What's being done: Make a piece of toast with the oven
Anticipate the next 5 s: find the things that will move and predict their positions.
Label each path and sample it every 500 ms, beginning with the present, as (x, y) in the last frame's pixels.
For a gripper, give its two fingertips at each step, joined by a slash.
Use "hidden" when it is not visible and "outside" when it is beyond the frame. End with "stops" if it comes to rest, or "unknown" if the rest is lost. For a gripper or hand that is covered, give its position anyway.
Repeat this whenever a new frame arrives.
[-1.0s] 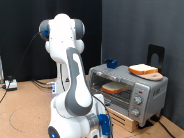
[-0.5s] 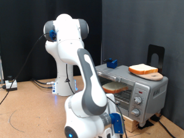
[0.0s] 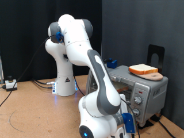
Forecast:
gripper: (131, 122)/(129, 105) (136, 122)/(134, 105) (136, 120)/(135, 108) (136, 116)/(135, 109) (136, 116)/(135, 109) (135, 119)/(134, 108) (134, 123)/(133, 106) (134, 121)/(132, 107) (135, 116)/(134, 111) (135, 114)/(135, 112) (135, 114)/(134, 112)

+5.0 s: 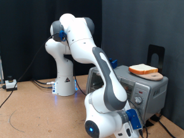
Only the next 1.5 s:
gripper: (135, 114)/(134, 112) (135, 114)/(134, 112) (135, 114)/(134, 112) (138, 118)/(134, 108)

